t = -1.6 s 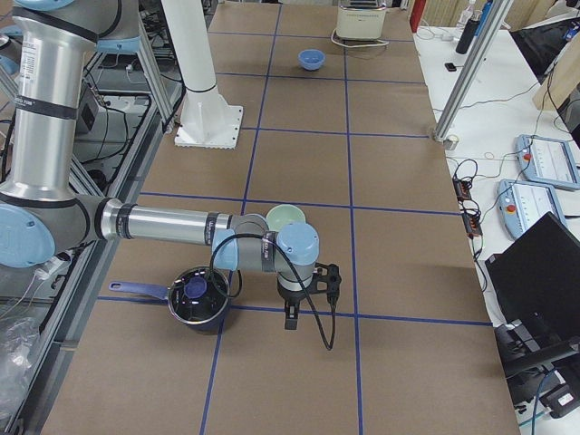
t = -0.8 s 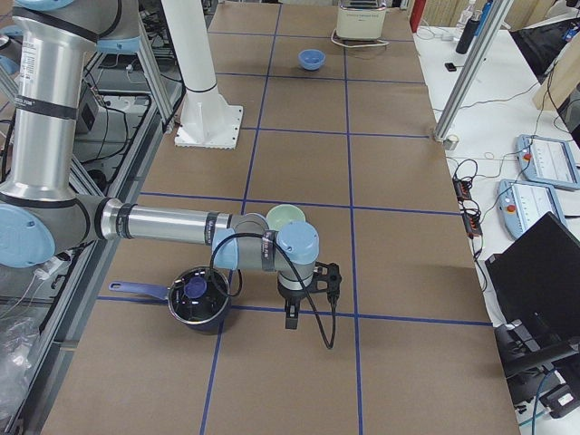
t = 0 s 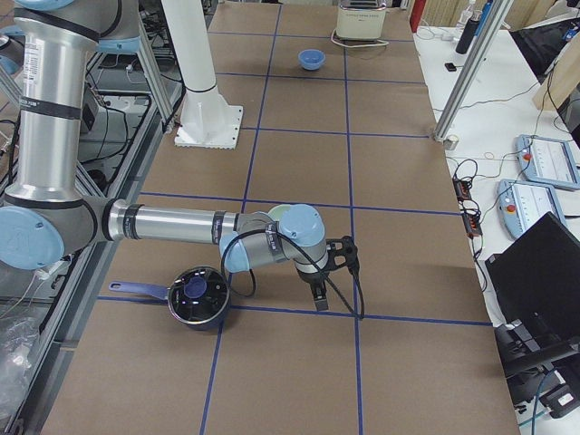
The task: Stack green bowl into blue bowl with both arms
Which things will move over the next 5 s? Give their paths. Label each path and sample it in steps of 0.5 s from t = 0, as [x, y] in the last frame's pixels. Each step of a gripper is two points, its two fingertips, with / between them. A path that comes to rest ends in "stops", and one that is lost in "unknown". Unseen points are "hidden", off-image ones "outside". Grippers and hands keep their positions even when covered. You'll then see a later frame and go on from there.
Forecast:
blue bowl: [311, 60] [311, 60] [311, 60] [311, 60] [311, 60] [312, 61] [315, 62] [318, 64] [320, 89] [317, 109] [314, 121]
robot's left gripper: outside outside outside/[326, 2] [326, 26]/[321, 32] [319, 42]/[314, 50] [315, 51]/[313, 54] [314, 53]/[313, 53] [322, 57]/[321, 57] [322, 83]/[322, 83] [319, 106]/[319, 106] [315, 114]/[315, 114]
robot's right gripper: [314, 275]/[320, 306] [342, 246]/[352, 276] [346, 224]/[355, 252] [345, 218]/[352, 243] stops

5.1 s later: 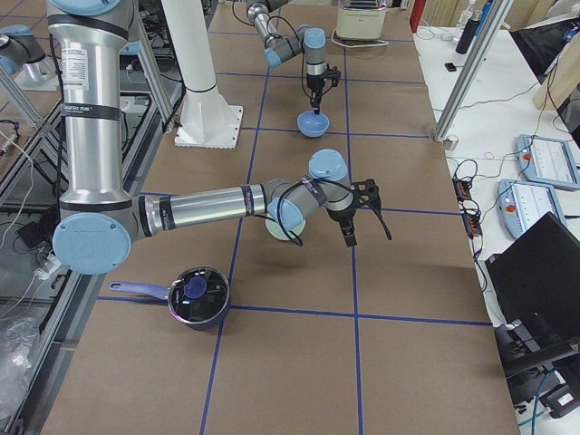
robot's left gripper: [314, 114]/[314, 115] [314, 115]/[314, 115] [317, 109]/[314, 115] [327, 79]/[322, 88] [344, 31]/[337, 41] outside outside outside outside outside outside
robot's right gripper: [346, 217]/[352, 242] [346, 217]/[353, 242] [346, 217]/[353, 242] [345, 210]/[351, 236] [333, 192]/[337, 217] [314, 188]/[318, 212] [300, 203]/[305, 226] [292, 220]/[297, 239] [287, 227]/[291, 241] [286, 234]/[288, 238] [292, 227]/[292, 228]

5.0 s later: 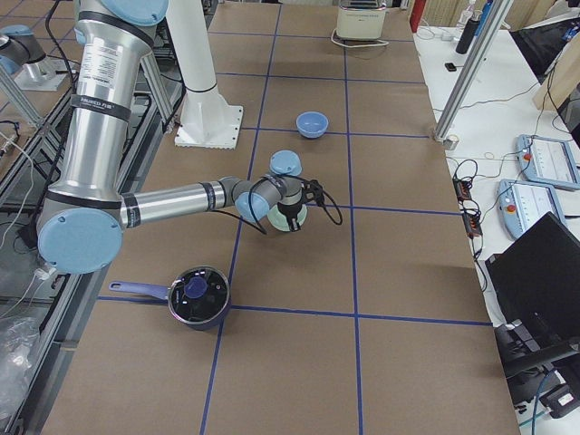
green bowl: [287, 214] [302, 175] [318, 136] [316, 123] [312, 115] [311, 119] stops
robot's right gripper: [291, 228]/[292, 229] [310, 197]/[310, 198] [321, 145]/[322, 146] [311, 124]/[311, 125] [311, 124]/[311, 125] [311, 130]/[311, 131] [309, 132]/[309, 133] [310, 130]/[310, 131] [315, 126]/[315, 134] [343, 126]/[343, 142] [370, 172]/[376, 192]

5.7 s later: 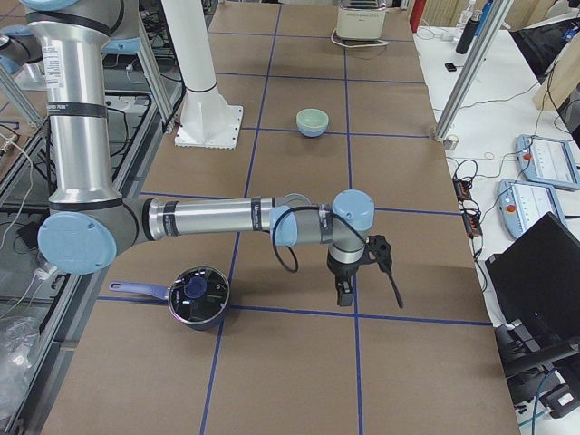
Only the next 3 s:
robot's right gripper: [339, 268]/[345, 297] [314, 304]/[315, 336] [309, 307]/[310, 340] stops

